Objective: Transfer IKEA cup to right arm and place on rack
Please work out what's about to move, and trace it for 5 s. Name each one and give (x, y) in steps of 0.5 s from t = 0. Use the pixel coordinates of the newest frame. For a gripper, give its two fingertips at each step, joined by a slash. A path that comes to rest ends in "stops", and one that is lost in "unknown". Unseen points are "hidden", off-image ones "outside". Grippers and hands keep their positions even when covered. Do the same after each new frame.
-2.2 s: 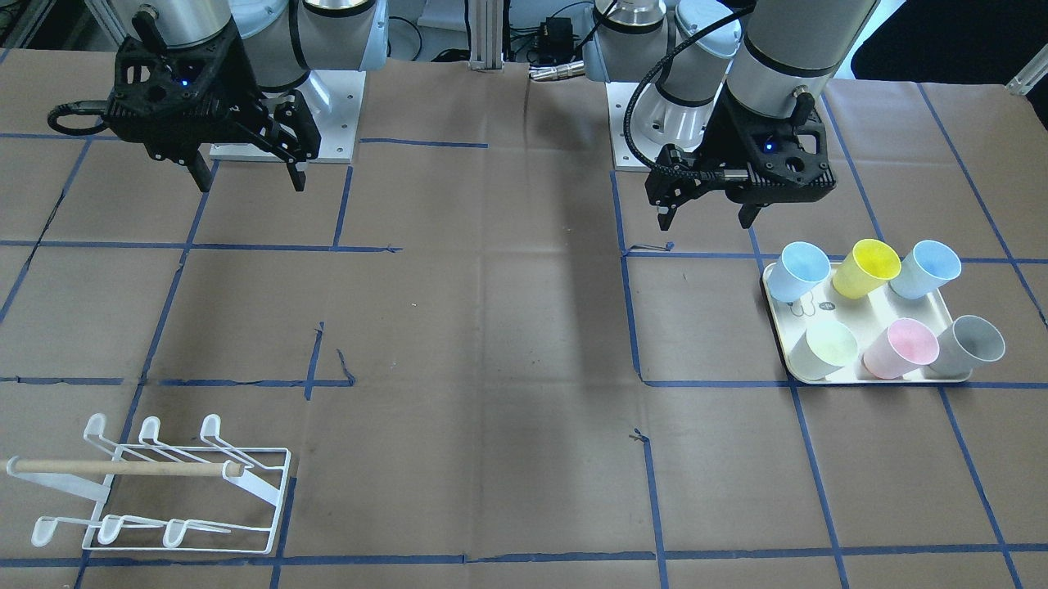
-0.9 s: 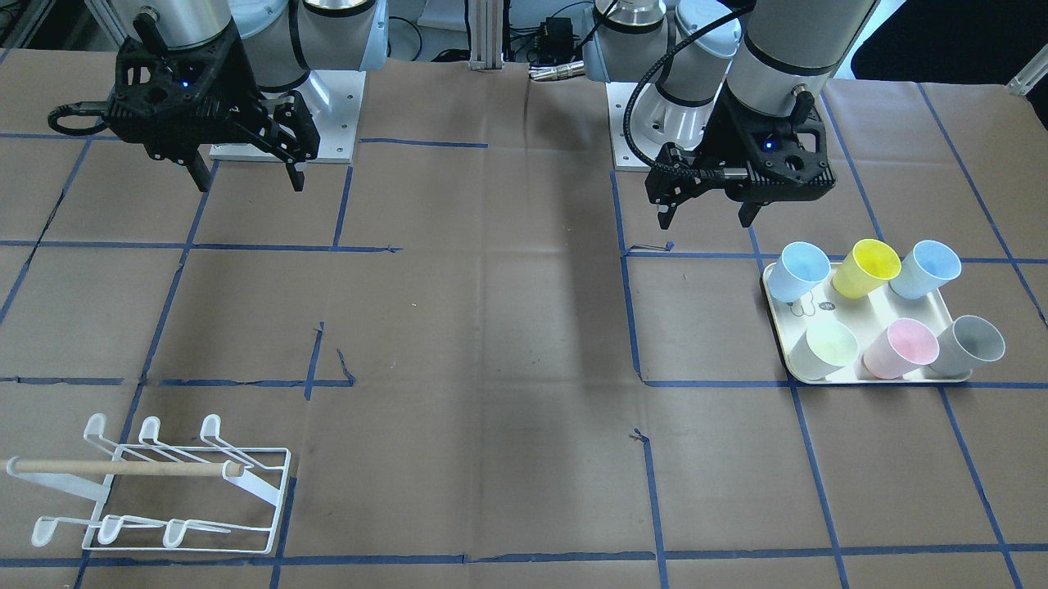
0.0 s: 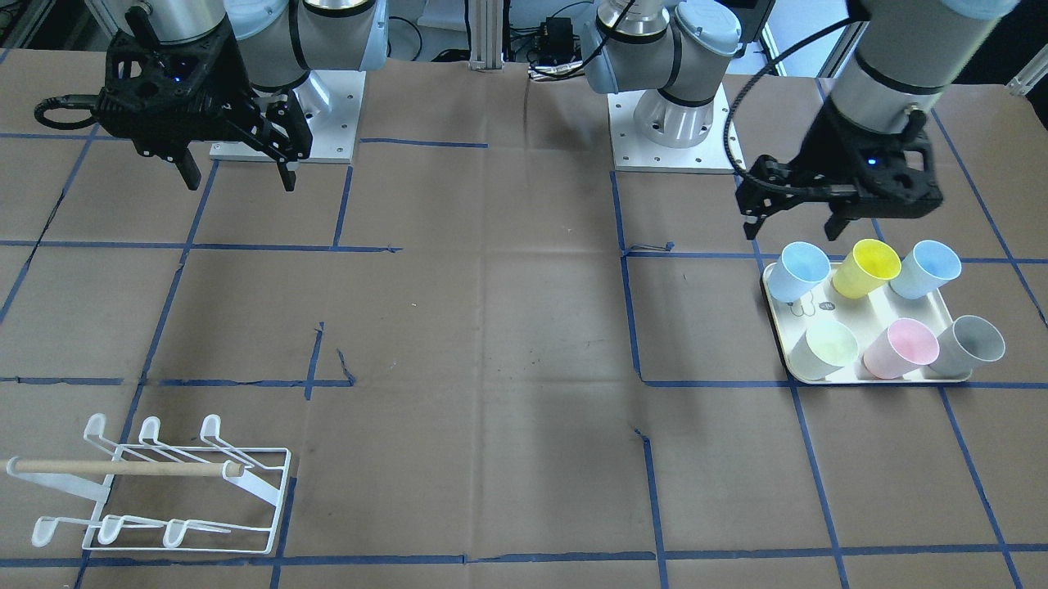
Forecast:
white cup: (822, 349) (822, 349) (822, 349) (822, 349) (822, 349) (822, 349) (822, 349) (845, 343) (876, 337) (853, 351) (754, 378)
robot's left gripper: (849, 238)/(776, 237) (903, 249)/(834, 246) (870, 303)/(808, 300) (846, 336)/(789, 334) (835, 346)/(780, 346) (824, 341)/(773, 340) (806, 345)/(793, 345) (824, 340)/(822, 340) (862, 321)/(860, 321) (848, 330)/(845, 330) (731, 349)/(729, 347)
robot's right gripper: (288, 186)/(201, 185) (286, 186)/(200, 185) (287, 186)/(200, 185) (287, 187)/(200, 185) (288, 188)/(202, 187) (288, 189)/(202, 188) (289, 189)/(204, 188) (290, 191)/(206, 189) (290, 195)/(205, 193) (302, 233)/(217, 232) (348, 257)/(278, 260)

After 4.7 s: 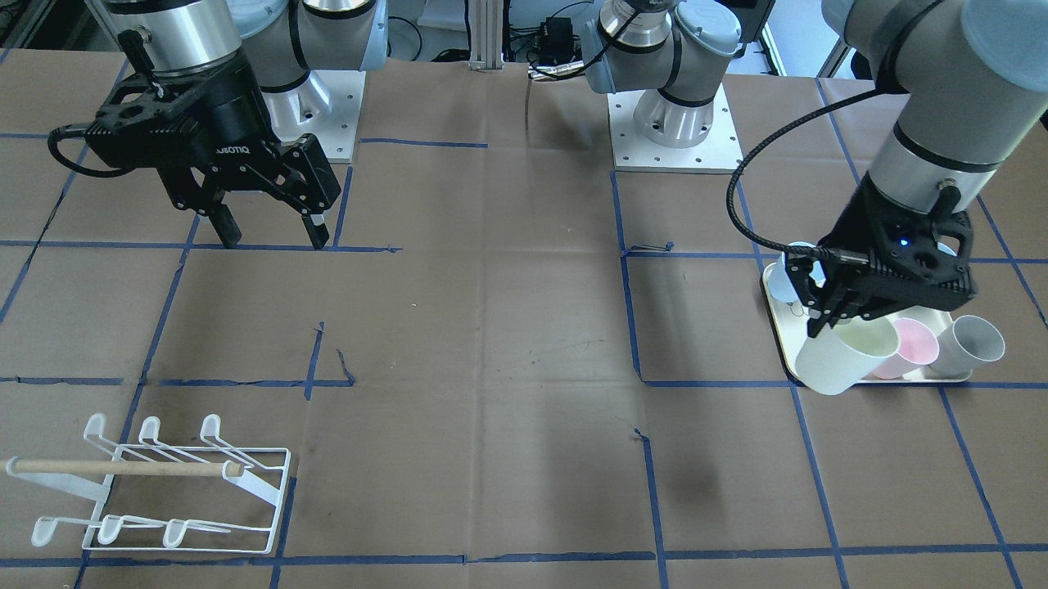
white cup: (845, 355) (715, 381) (622, 353) (554, 333) (507, 318) (499, 304) (491, 290) (485, 280) stops
robot's left gripper: (817, 334)/(814, 333) (694, 351)/(692, 350) (602, 322)/(600, 320) (539, 291)/(537, 289) (498, 284)/(497, 282) (483, 255)/(482, 253) stops
robot's right gripper: (318, 242)/(238, 242) (355, 262)/(290, 269) (368, 227)/(341, 248) (367, 201)/(375, 225) (408, 205)/(413, 221) (432, 220)/(433, 226) (443, 251)/(441, 253) (456, 279)/(452, 277) (467, 291)/(460, 286) (481, 294)/(472, 290) (483, 298)/(474, 293)

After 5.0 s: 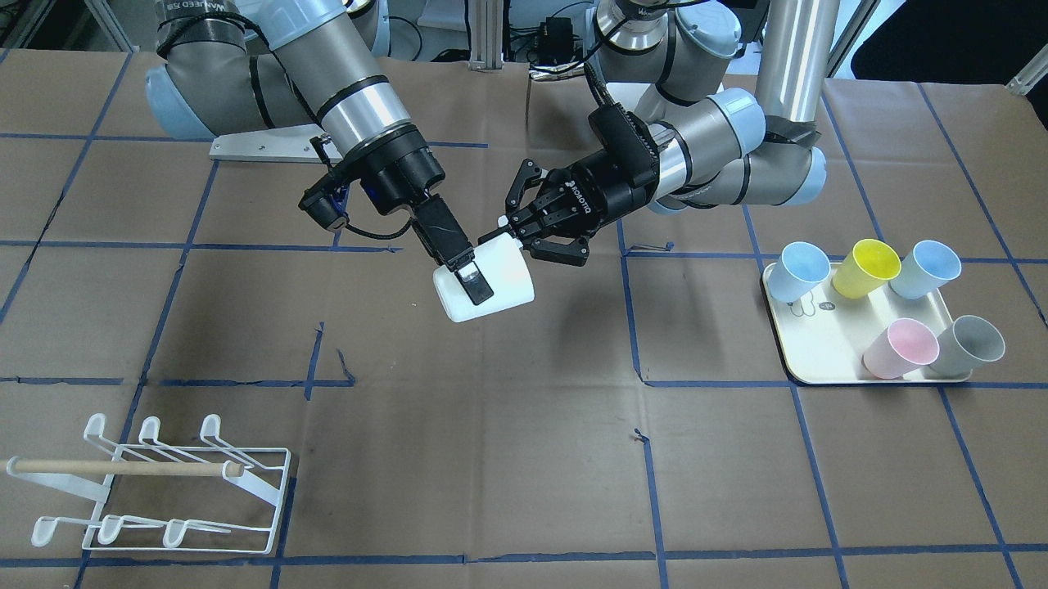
white cup: (485, 280) (485, 279) (486, 277) (475, 286) (404, 346) (305, 423) (234, 467) (162, 512) (126, 537) (138, 535) (150, 532)
robot's left gripper: (480, 250)/(479, 248) (481, 251)/(479, 248) (498, 270)/(476, 232) (583, 301)/(536, 234) (661, 343)/(604, 278) (716, 433)/(643, 384) (737, 452)/(657, 437) (748, 353)/(675, 353) (751, 253)/(677, 254) (750, 218)/(677, 218) (781, 195)/(716, 196)
robot's right gripper: (483, 297)/(473, 292) (485, 302)/(477, 297) (486, 300)/(478, 296) (481, 303)/(473, 301) (416, 356)/(403, 357) (293, 458)/(253, 460) (170, 529)/(101, 530) (154, 559)/(81, 558) (149, 560)/(81, 558) (158, 562)/(92, 559) (177, 550)/(114, 547)

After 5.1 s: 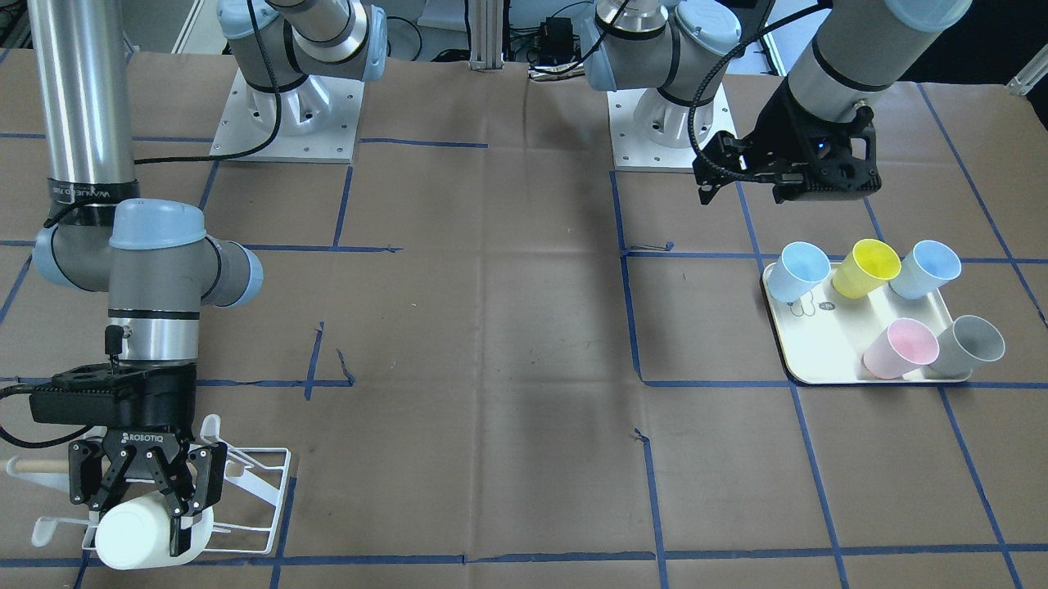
white cup: (152, 532) (183, 539) stops
light blue cup: (797, 272) (797, 272) (797, 272) (797, 272) (797, 272) (797, 273) (797, 275) (799, 285) (801, 297) (802, 309) (724, 334)
robot's left gripper: (792, 191)/(729, 192) (851, 187)/(793, 189) (854, 207)/(798, 208) (834, 240)/(780, 239) (812, 266)/(761, 265) (810, 268)/(760, 266) (791, 271)/(776, 271) (795, 272)/(794, 271) (811, 274)/(809, 273) (784, 286)/(782, 285) (709, 311)/(707, 309)
robot's right gripper: (178, 550)/(116, 546) (187, 543)/(104, 538) (183, 542)/(98, 538) (175, 514)/(80, 513) (222, 445)/(125, 453) (291, 393)/(209, 411) (339, 374)/(292, 394) (399, 301)/(377, 326) (413, 247)/(403, 277) (406, 244)/(411, 267) (405, 252)/(412, 271)

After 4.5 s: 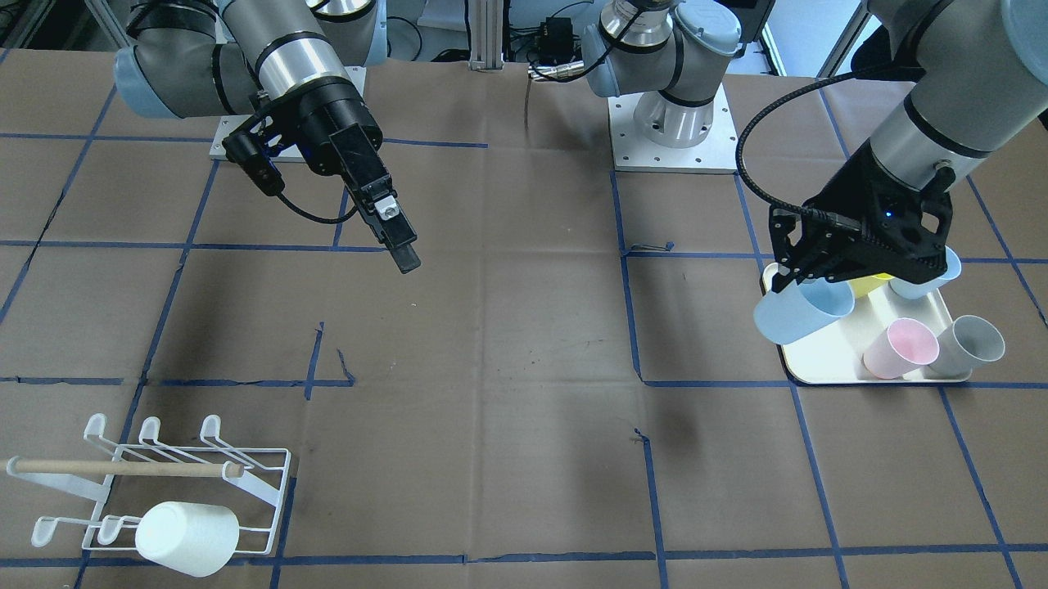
light blue cup: (802, 309) (721, 335) (639, 361) (586, 359) (546, 343) (506, 326) (496, 322) stops
robot's left gripper: (781, 287)/(779, 286) (706, 312)/(704, 310) (619, 324)/(617, 322) (556, 341)/(555, 338) (494, 301)/(492, 299) (486, 291)/(485, 289) stops
robot's right gripper: (406, 244)/(411, 267) (405, 252)/(412, 271) (404, 254)/(411, 273) (397, 263)/(406, 278) (415, 268)/(426, 275) (425, 277)/(434, 278) (451, 297)/(456, 292) (467, 317)/(469, 309) (483, 336)/(482, 325) (494, 342)/(492, 332) (498, 341)/(496, 332)

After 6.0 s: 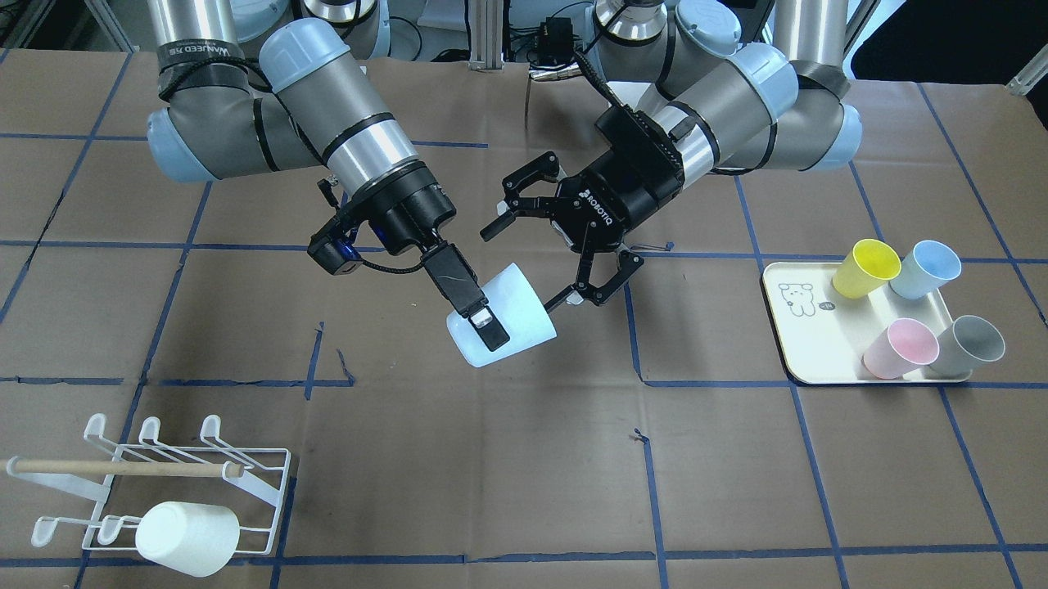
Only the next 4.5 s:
light blue cup: (501, 316) (401, 364) (300, 413) (163, 459) (33, 501) (2, 532) (10, 535) (19, 537) (32, 539) (77, 535)
robot's left gripper: (539, 312)/(485, 243) (623, 331)/(561, 263) (681, 389)/(611, 336) (731, 411)/(656, 385) (762, 333)/(689, 324) (756, 243)/(686, 246) (735, 230)/(664, 233) (742, 230)/(670, 232) stops
robot's right gripper: (499, 342)/(497, 334) (438, 385)/(444, 374) (291, 448)/(290, 443) (116, 493)/(85, 491) (16, 534)/outside outside outside (6, 576)/outside (35, 564)/outside (40, 558)/outside

